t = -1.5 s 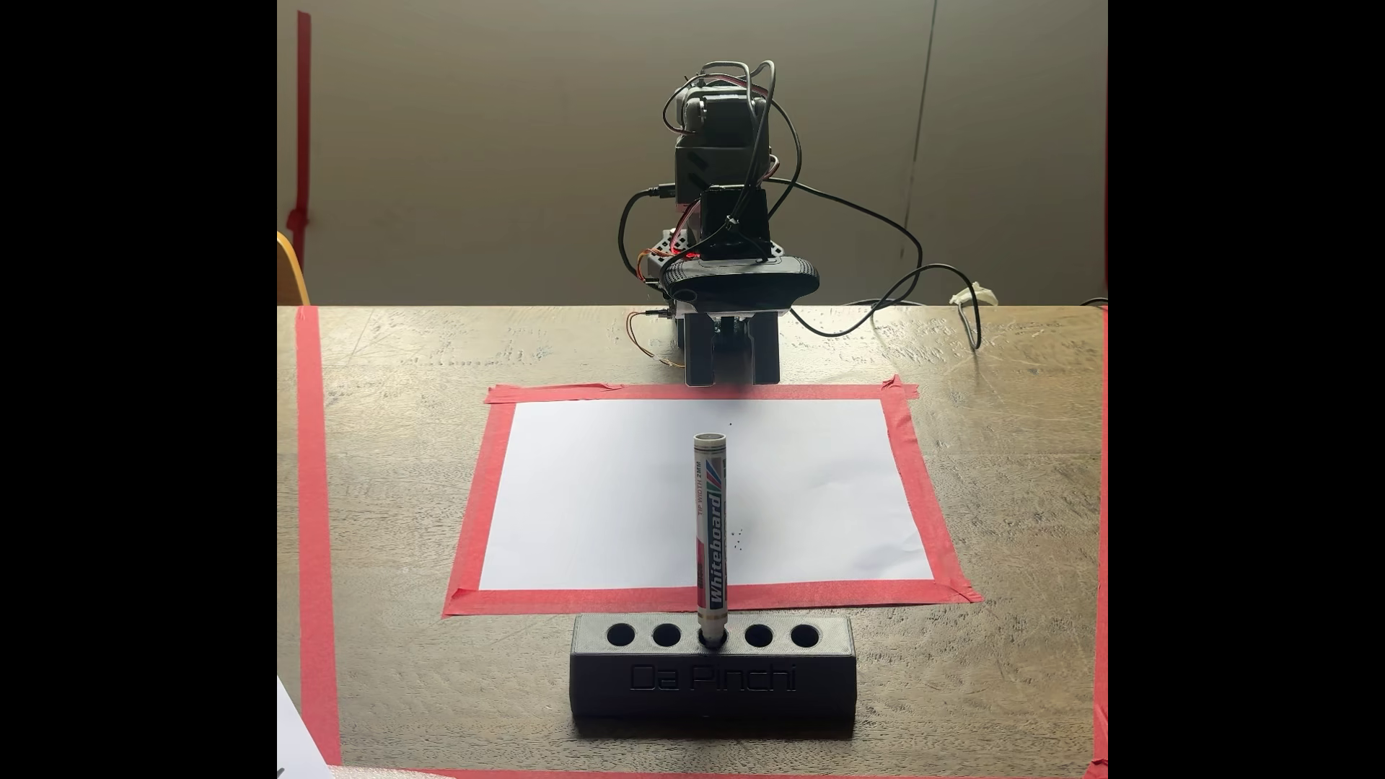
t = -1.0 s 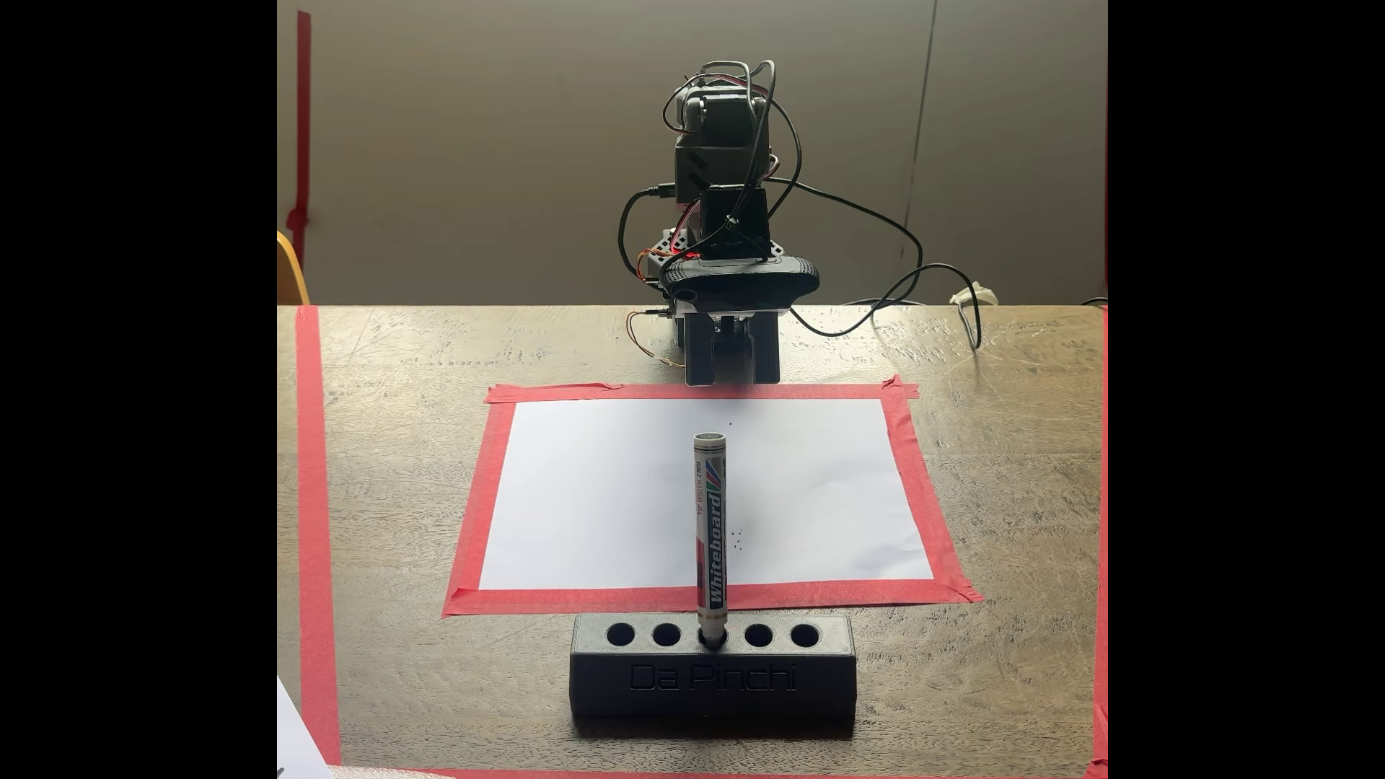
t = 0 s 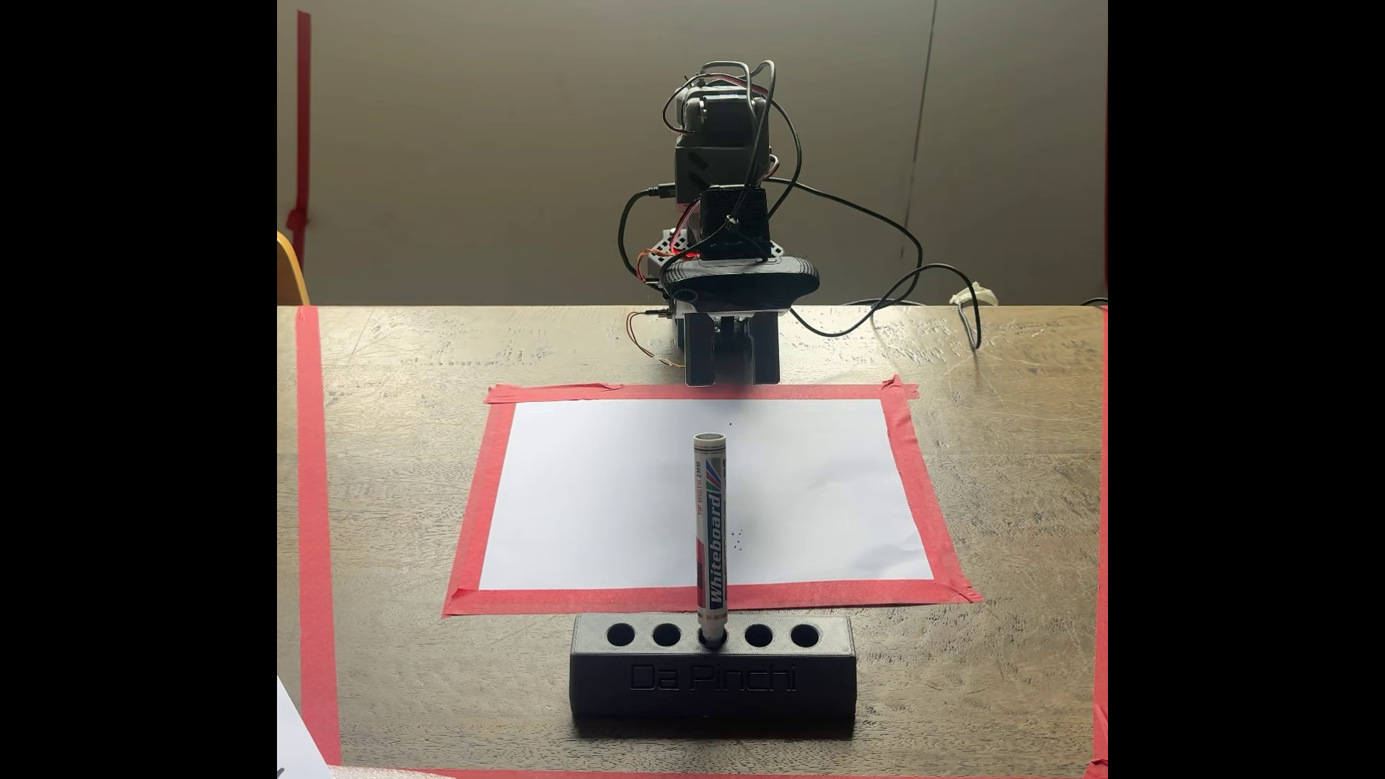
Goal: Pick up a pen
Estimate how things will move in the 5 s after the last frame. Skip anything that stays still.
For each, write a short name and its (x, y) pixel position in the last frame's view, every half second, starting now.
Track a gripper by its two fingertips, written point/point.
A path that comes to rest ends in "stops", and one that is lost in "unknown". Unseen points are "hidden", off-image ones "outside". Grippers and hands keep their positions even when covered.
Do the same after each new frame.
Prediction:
black robot gripper: (699, 381)/(768, 381) (699, 381)/(768, 381) (699, 381)/(768, 381) (704, 338)/(778, 338) (710, 296)/(788, 296) (705, 314)/(787, 314) (693, 371)/(779, 373) (681, 422)/(769, 424) (664, 442)/(753, 446) (654, 459)/(742, 463) (654, 457)/(740, 461)

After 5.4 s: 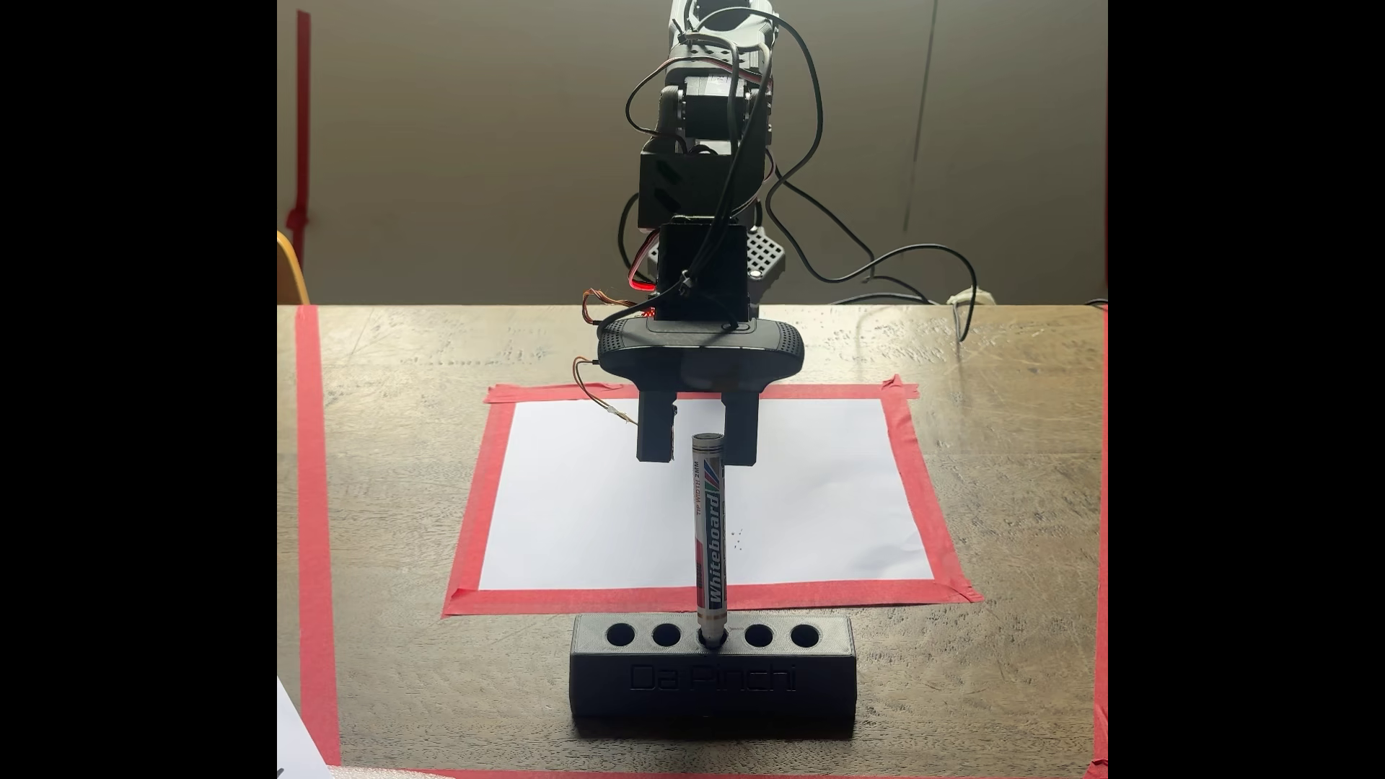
black robot gripper: (656, 457)/(740, 461) (656, 457)/(740, 461) (655, 460)/(741, 464) (654, 463)/(742, 467) (654, 465)/(740, 467) (654, 463)/(740, 467) (658, 464)/(736, 467) (664, 465)/(734, 467) (686, 467)/(749, 467) stops

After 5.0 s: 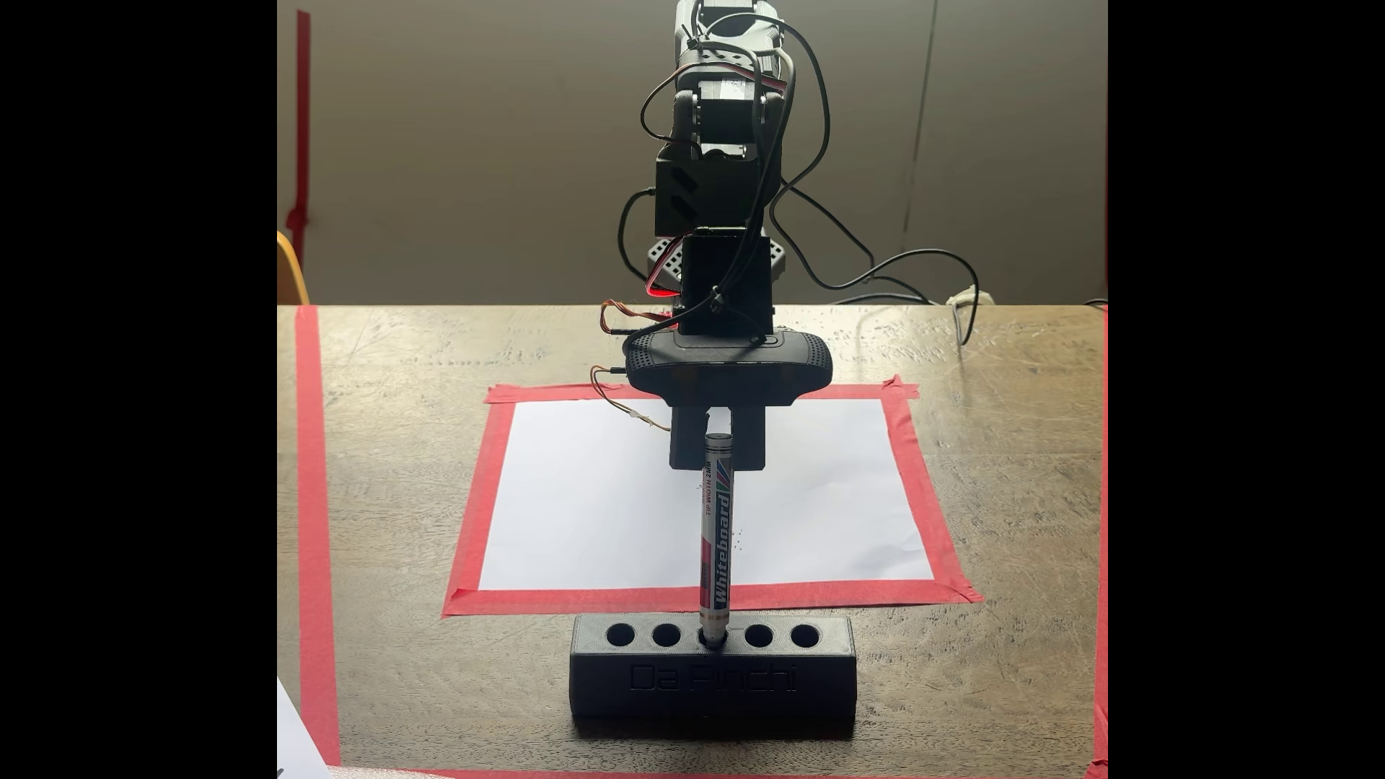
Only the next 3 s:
whiteboard marker: (716, 545) (712, 535) (694, 479) (684, 408) (696, 395) (701, 384) (701, 381)
black robot gripper: (686, 467)/(749, 467) (682, 459)/(745, 459) (664, 407)/(727, 409) (654, 338)/(718, 342) (668, 341)/(728, 344) stops

